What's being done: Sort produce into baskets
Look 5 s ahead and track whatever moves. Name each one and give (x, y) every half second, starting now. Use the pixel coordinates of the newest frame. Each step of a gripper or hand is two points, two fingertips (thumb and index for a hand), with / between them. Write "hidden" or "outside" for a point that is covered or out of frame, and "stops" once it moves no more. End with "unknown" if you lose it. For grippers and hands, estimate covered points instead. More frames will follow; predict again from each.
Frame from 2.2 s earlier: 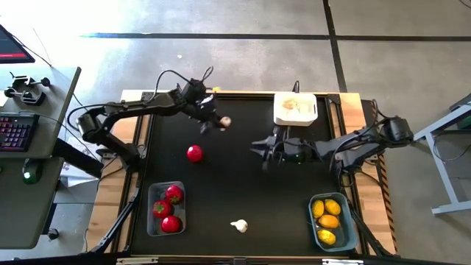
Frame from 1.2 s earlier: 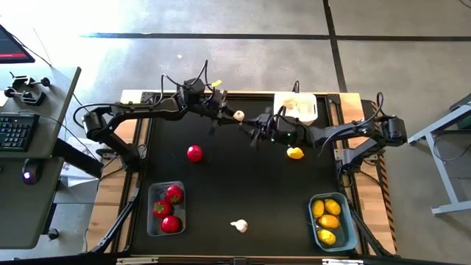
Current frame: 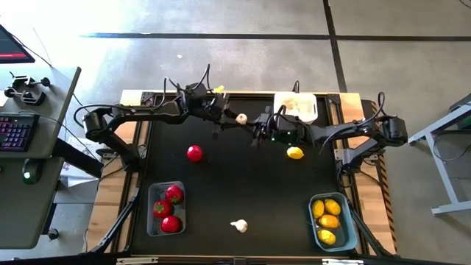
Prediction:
round garlic bulb: (241, 119) (242, 120) (261, 108) hidden hidden hidden (293, 115) stops
yellow lemon: (295, 153) (295, 153) (295, 153) (295, 153) (295, 153) (295, 153) (295, 153) (295, 153) (295, 154) (294, 159) (299, 175)
left gripper: (241, 125)/(244, 118) (239, 127)/(241, 115) (234, 129)/(236, 118) stops
right gripper: (240, 125)/(244, 120) (240, 125)/(244, 120) (267, 115)/(271, 108) (288, 115)/(293, 109) (287, 117)/(292, 109) (280, 131)/(284, 122) (287, 152)/(294, 145) (290, 157)/(298, 149) (290, 159)/(299, 150) (290, 164)/(298, 156) (294, 180)/(303, 172)

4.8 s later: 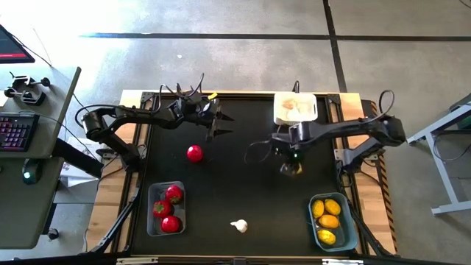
yellow lemon: (294, 168) (311, 190) (328, 213) (342, 232) (341, 234) stops
left gripper: (233, 131)/(235, 120) (233, 131)/(235, 120) (233, 132)/(235, 121) (232, 132)/(235, 121) (232, 132)/(235, 121) (225, 132)/(227, 120) (218, 132)/(219, 125) (210, 138)/(212, 135) (199, 146)/(201, 142) (197, 151)/(200, 148) (190, 158)/(199, 150)
right gripper: (288, 173)/(297, 165) (306, 195)/(315, 187) (323, 217)/(332, 209) (331, 233)/(340, 225) (304, 225)/(309, 216) (257, 185)/(261, 180) (249, 149)/(252, 143) (232, 147)/(234, 143) (219, 152)/(220, 150) (222, 155)/(223, 153) (225, 163)/(225, 161)

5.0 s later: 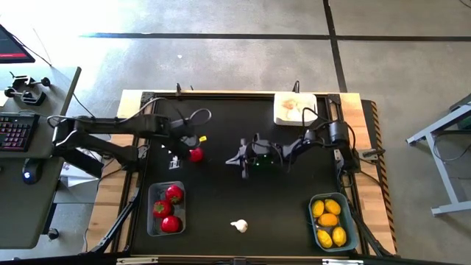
red apple: (195, 154) (196, 154) (197, 154) (197, 156) (193, 170) (188, 186) (184, 199) (180, 212) stops
left gripper: (190, 158)/(199, 150) (192, 159)/(203, 150) (193, 160)/(203, 150) (194, 161)/(203, 151) (189, 175)/(199, 166) (183, 190)/(193, 181) (180, 203)/(189, 195) (176, 216)/(186, 208) (175, 218)/(187, 209) (184, 210)/(195, 199) (193, 201)/(204, 192)
right gripper: (225, 163)/(225, 161) (225, 166)/(225, 164) (225, 166)/(225, 165) (225, 166)/(225, 165) (225, 166)/(225, 164) (225, 166)/(225, 164) (225, 167)/(225, 165) (225, 168)/(225, 166) (226, 170)/(226, 168) (229, 181)/(230, 179) (230, 195)/(231, 190)

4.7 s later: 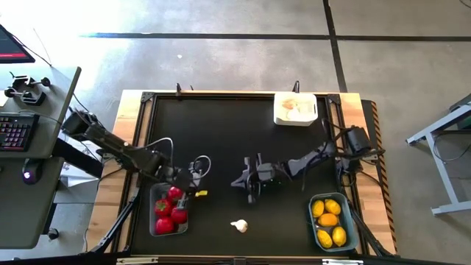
white garlic bulb with stem: (240, 225) (240, 225) (240, 225) (240, 225) (240, 225) (238, 217) hidden hidden hidden hidden (305, 114)
left gripper: (187, 206)/(199, 196) (198, 198)/(208, 190) (207, 191)/(215, 185) (213, 184)/(219, 180) (218, 179)/(221, 175) (220, 175)/(223, 173) (224, 168)/(226, 165) (227, 155)/(228, 152) (228, 147)/(229, 145) (228, 146)/(229, 144) (225, 146)/(225, 144)
right gripper: (230, 185)/(231, 183) (230, 201)/(231, 195) (233, 216)/(233, 206) (238, 227)/(239, 213) (240, 232)/(241, 218) (239, 224)/(239, 212) (244, 189)/(246, 180) (271, 128)/(274, 121) (295, 106)/(301, 102) (300, 109)/(307, 105) (299, 113)/(308, 108)

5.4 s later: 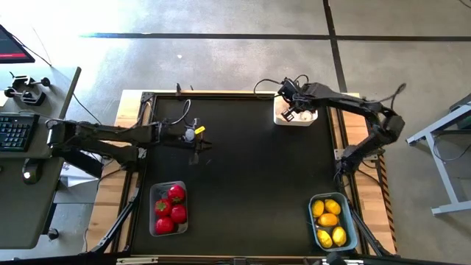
left gripper: (212, 148)/(213, 144) (181, 172)/(187, 168) (175, 186)/(181, 182) (177, 185)/(181, 181) (177, 186)/(182, 182) (176, 190)/(184, 186) (196, 173)/(202, 168) (204, 157)/(208, 153) (208, 143)/(210, 140) (213, 129)/(213, 126) (201, 129)/(201, 126)
right gripper: (294, 112)/(303, 107) (283, 116)/(288, 110) (283, 116)/(288, 110) (283, 116)/(288, 110) (280, 116)/(286, 110) (274, 117)/(278, 111) (259, 122)/(261, 119) (265, 126)/(265, 124) (276, 129)/(276, 126) (286, 131)/(287, 129) (295, 132)/(295, 130)

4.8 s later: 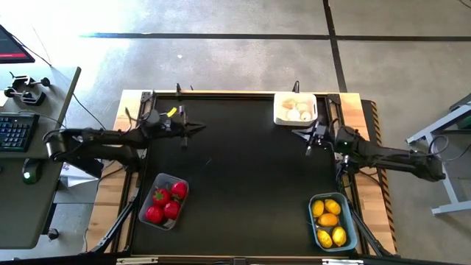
left gripper: (206, 127)/(206, 125) (194, 131)/(194, 128) (184, 132)/(184, 129) stops
right gripper: (291, 132)/(292, 130) (300, 132)/(300, 130) (299, 135)/(300, 133) (300, 130)/(301, 128) stops
human hand: outside outside outside outside outside outside outside outside outside (5, 184)/(14, 168) (13, 177)/(22, 160)

